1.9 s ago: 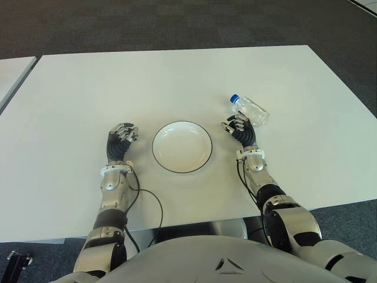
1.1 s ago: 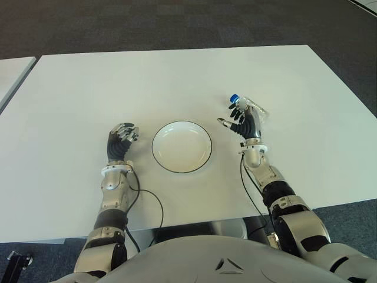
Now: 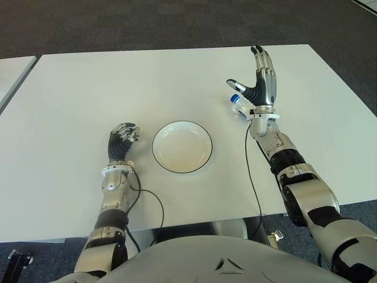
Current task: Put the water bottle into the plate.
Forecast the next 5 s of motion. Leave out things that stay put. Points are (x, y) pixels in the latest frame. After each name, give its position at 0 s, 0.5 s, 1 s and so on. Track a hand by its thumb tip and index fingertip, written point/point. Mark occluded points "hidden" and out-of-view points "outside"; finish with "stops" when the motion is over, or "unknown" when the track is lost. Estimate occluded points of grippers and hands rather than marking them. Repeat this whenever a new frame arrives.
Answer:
right robot hand: (227, 81)/(253, 48) (230, 74)/(254, 51) (230, 91)/(251, 75) (229, 106)/(248, 95) (231, 113)/(250, 96) (233, 115)/(253, 99) (235, 118)/(255, 101) (238, 119)/(258, 103) (240, 117)/(260, 105) (240, 114)/(261, 105) (239, 110)/(260, 103)

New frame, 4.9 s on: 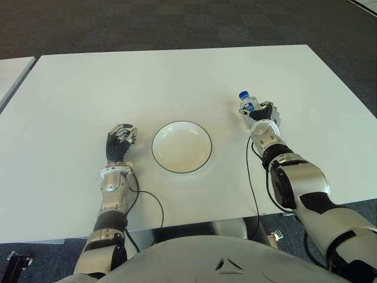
clear water bottle with blue cap: (253, 111) (251, 106) (242, 82) (229, 74) (208, 83) (192, 108) (182, 139) (178, 158) (179, 160) (181, 163) (184, 164)
right robot hand: (239, 111)/(260, 104) (237, 107)/(259, 101) (227, 86)/(250, 73) (214, 82)/(236, 62) (198, 98)/(213, 69) (189, 125)/(194, 94) (186, 154)/(180, 125) (184, 173)/(174, 145) (185, 175)/(172, 147) (184, 176)/(169, 144) (181, 174)/(164, 137)

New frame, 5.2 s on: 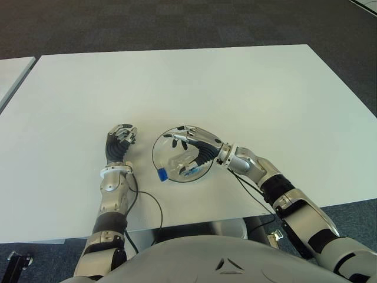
right robot hand: (180, 173)/(164, 136) (178, 170)/(164, 132) (179, 168)/(165, 128) (185, 155)/(176, 114) (197, 138)/(202, 99) (208, 121)/(227, 84) (215, 118)/(236, 88) (221, 119)/(241, 97) (226, 120)/(246, 106) (226, 120)/(243, 107) (224, 121)/(240, 108)

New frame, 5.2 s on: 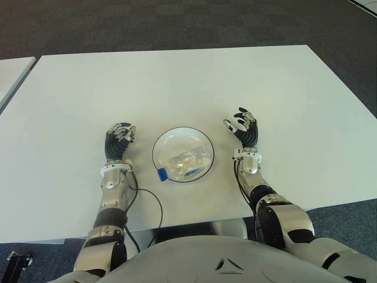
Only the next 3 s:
right robot hand: (224, 121)/(239, 108) (221, 122)/(233, 110) (219, 123)/(229, 111) (219, 122)/(227, 113) (219, 122)/(225, 114) stops

